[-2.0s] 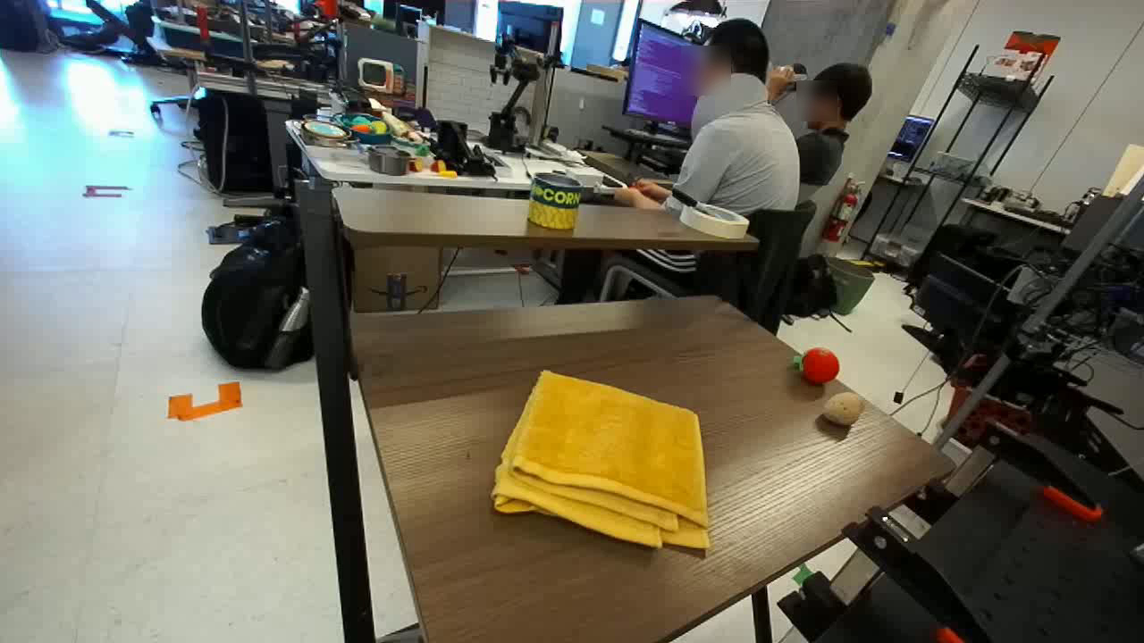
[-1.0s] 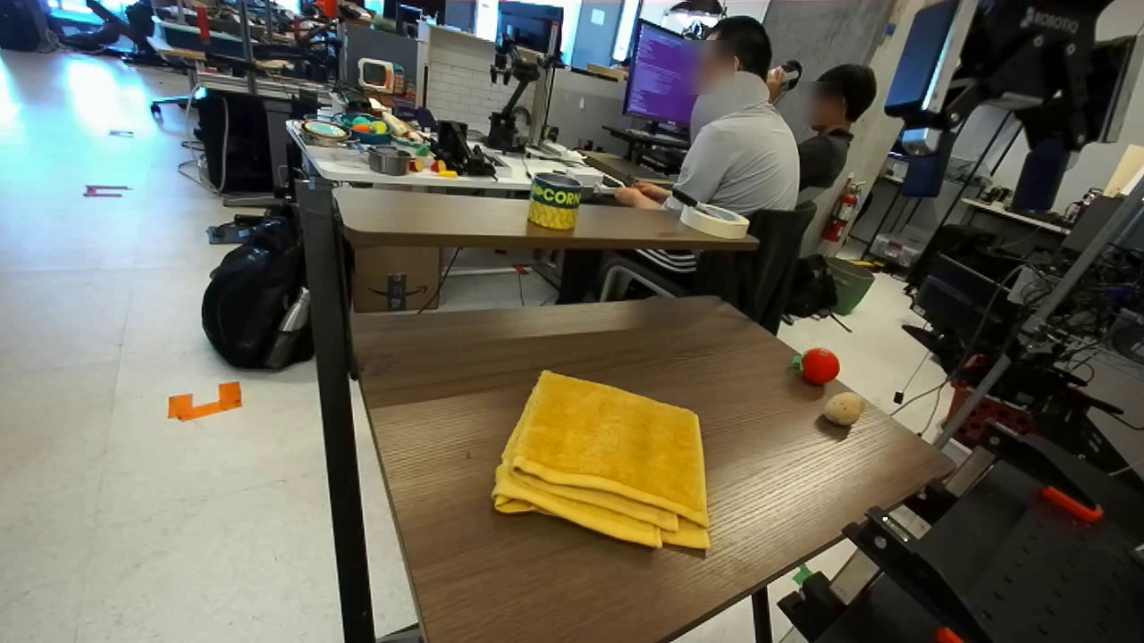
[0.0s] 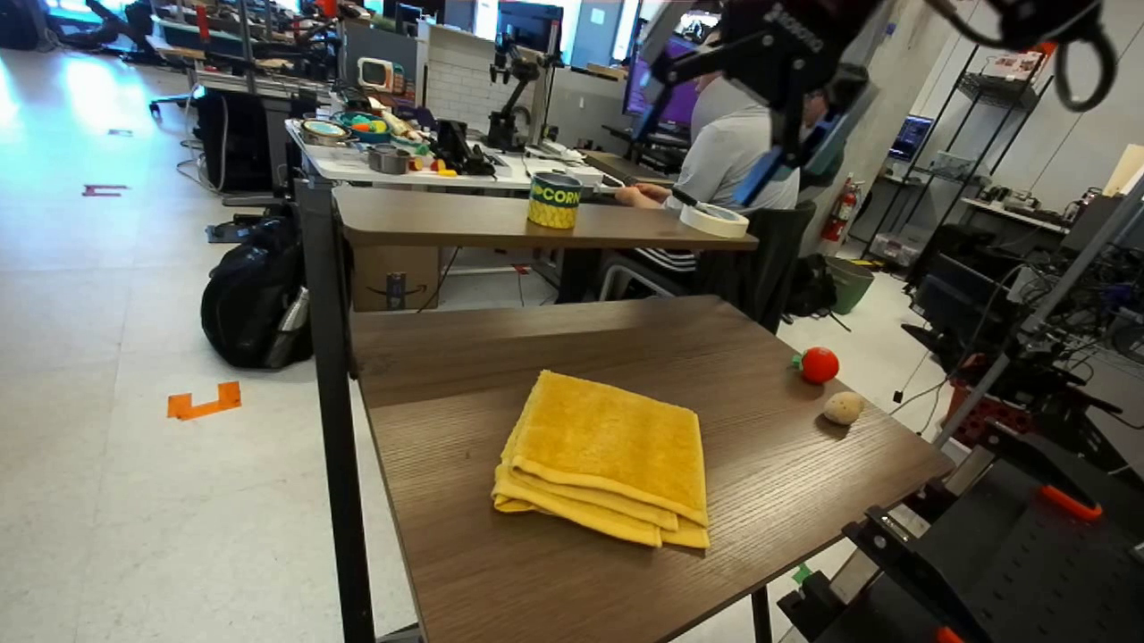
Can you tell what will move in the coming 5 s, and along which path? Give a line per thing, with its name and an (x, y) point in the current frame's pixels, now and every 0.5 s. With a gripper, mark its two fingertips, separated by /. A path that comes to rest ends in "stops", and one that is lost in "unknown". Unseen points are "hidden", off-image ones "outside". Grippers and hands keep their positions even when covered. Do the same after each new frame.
folded yellow towel: (606, 457) (606, 457) (606, 457) (606, 457) (606, 457) (606, 457) (587, 457) (566, 453) (572, 445) (562, 447) (571, 430)
gripper: (740, 200)/(645, 145) (643, 291)/(557, 249) (646, 313)/(560, 274) (666, 419)/(581, 396) (667, 430)/(583, 408) (640, 426)/(557, 400) (583, 464)/(502, 438) (568, 436)/(490, 406) (632, 397)/(550, 365) (626, 448)/(546, 415) (598, 461)/(523, 424)

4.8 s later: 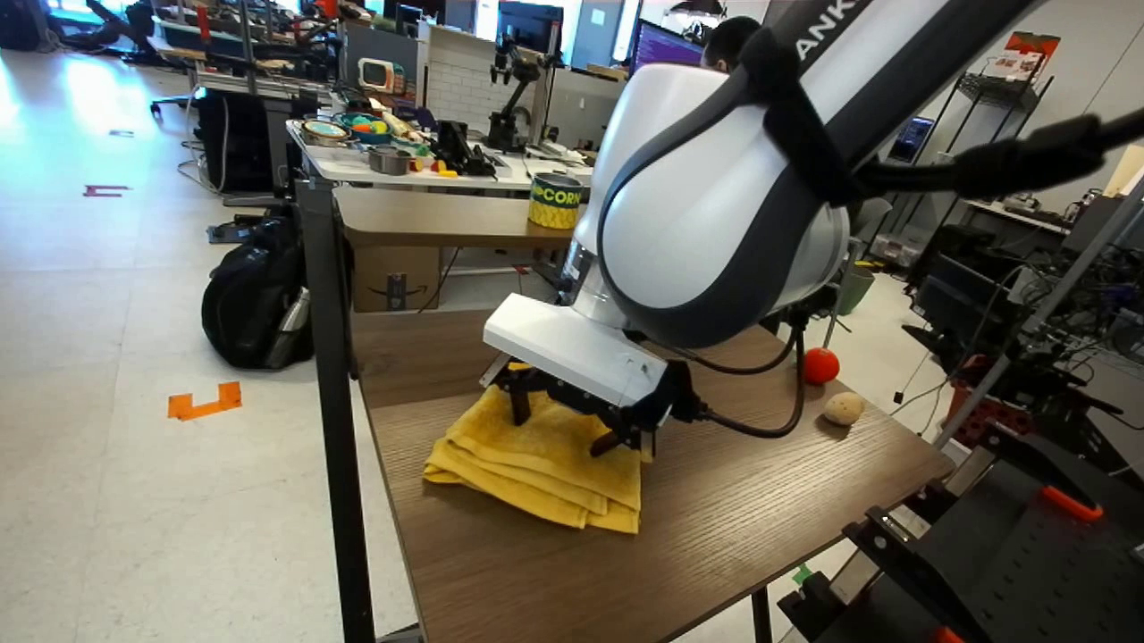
folded yellow towel: (545, 450) (609, 400) (601, 396) (587, 395) (571, 399) (578, 410) (610, 419) (626, 427) (636, 434) (649, 443) (667, 455)
gripper: (595, 466)/(518, 429) (641, 429)/(581, 391) (709, 379)/(671, 343) (692, 379)/(654, 343) (610, 427)/(553, 383) (612, 442)/(555, 394) (648, 446)/(604, 393) (668, 459)/(612, 413) (682, 452)/(612, 419) (687, 454)/(613, 429) (706, 457)/(628, 455)

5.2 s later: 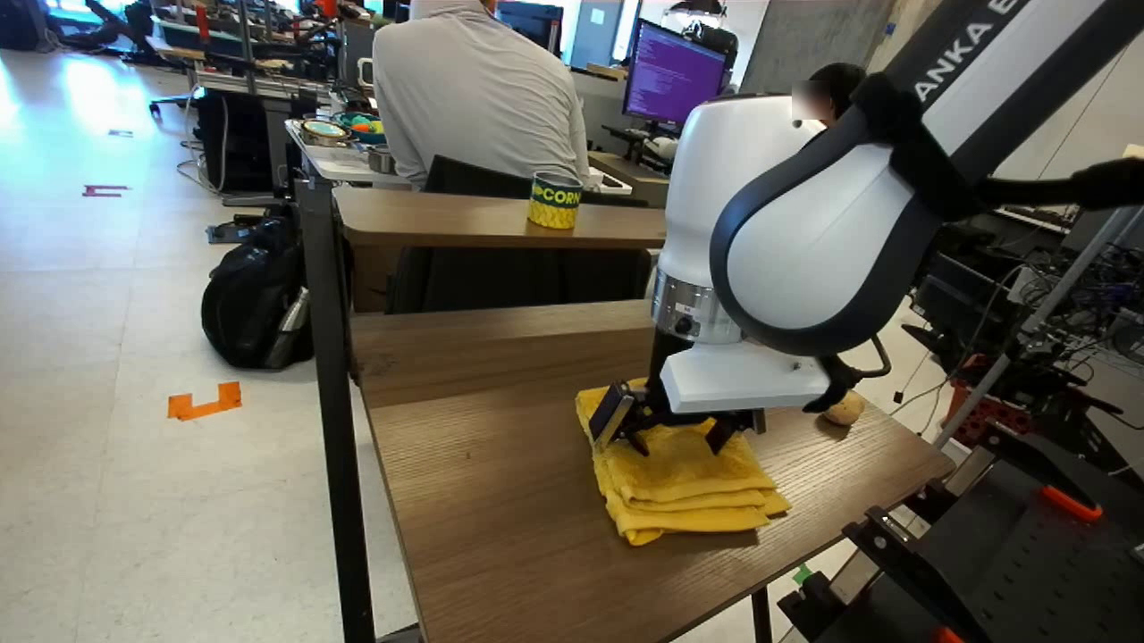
folded yellow towel: (676, 461) (674, 466) (691, 442) (709, 416) (691, 454) (629, 503) (662, 466) (705, 422) (648, 436) (603, 468) (649, 475)
gripper: (709, 460)/(633, 468) (706, 461)/(634, 479) (715, 417)/(650, 404) (742, 409)/(680, 393) (721, 474)/(650, 478) (639, 510)/(560, 544) (689, 463)/(618, 477) (748, 433)/(681, 428) (676, 445)/(606, 437) (598, 479)/(514, 481) (683, 456)/(607, 463)

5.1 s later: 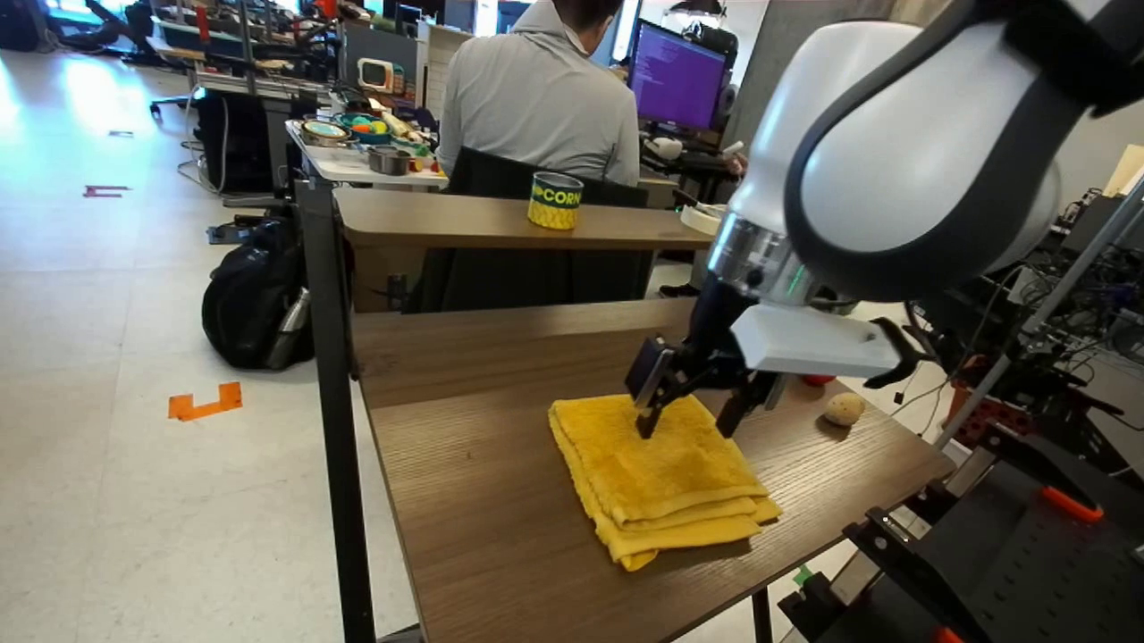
gripper: (718, 431)/(644, 433) (823, 344)/(755, 318) (846, 328)/(780, 295) (843, 308)/(783, 277) (826, 309)/(774, 283) (823, 337)/(769, 316) (836, 348)/(778, 334) (818, 337)/(762, 321) (819, 342)/(762, 327) (854, 375)/(795, 366) (864, 368)/(805, 359)

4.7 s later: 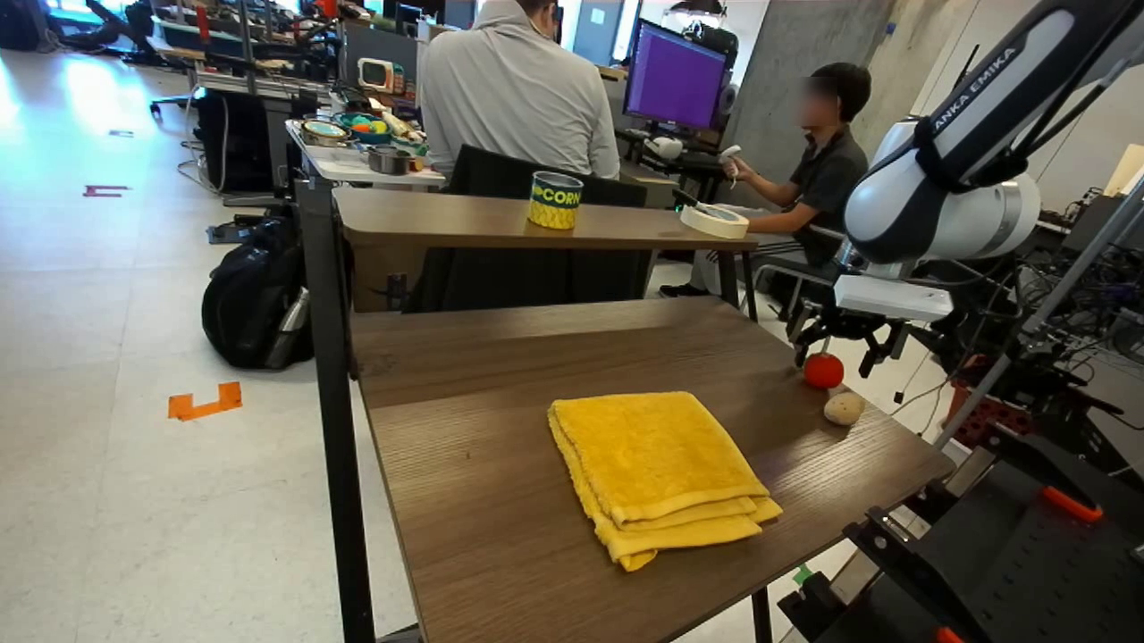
red toy tomato: (820, 370) (820, 371) (819, 370) (815, 365) (781, 331) (690, 270) (657, 263) (706, 311) (685, 322) (665, 333) (621, 323)
gripper: (862, 374)/(802, 365) (861, 374)/(801, 365) (857, 391)/(798, 382) (830, 388)/(802, 384) (788, 359)/(772, 355) (681, 280)/(664, 274) (611, 272)/(593, 266) (737, 342)/(722, 342) (771, 385)/(757, 387) (689, 372)/(674, 373) (612, 337)/(596, 337)

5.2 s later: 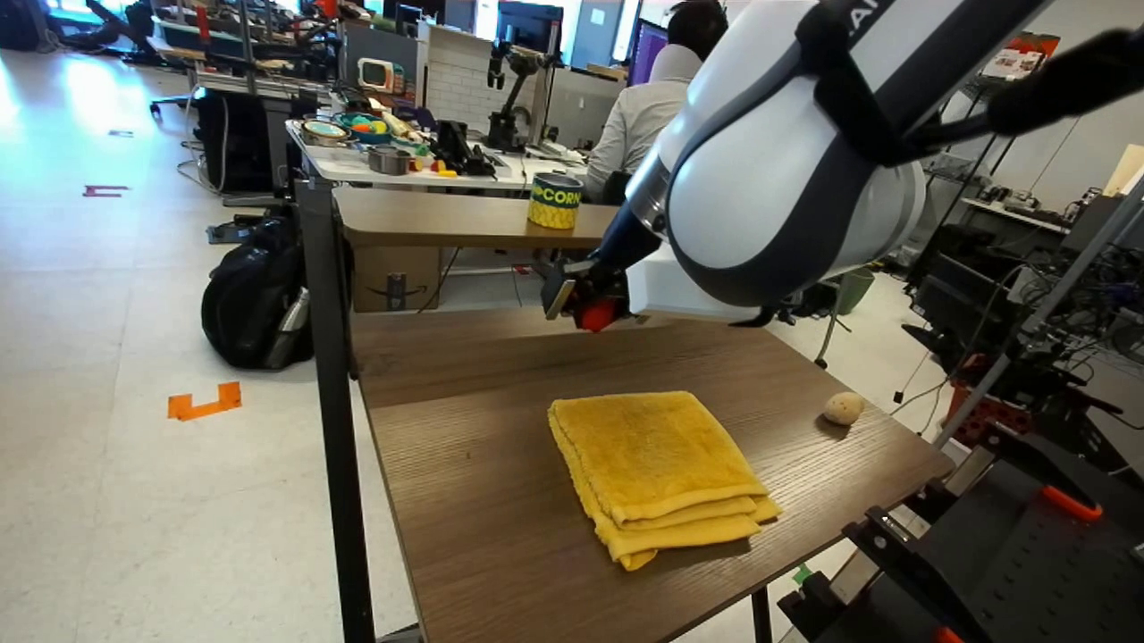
folded yellow towel: (661, 477) (661, 477) (661, 477) (661, 477) (661, 477) (661, 477) (661, 477) (661, 477) (661, 477) (661, 469) (687, 428)
red toy tomato: (595, 313) (555, 314) (508, 357) stops
gripper: (591, 329)/(574, 328) (560, 327)/(534, 327) (588, 326)/(523, 324) (659, 301)/(594, 312) (700, 298)/(638, 313) (715, 350)/(653, 371) (711, 372)/(644, 386) (725, 406)/(659, 425) (708, 417)/(641, 434) (665, 471)/(594, 489) (703, 427)/(638, 421)

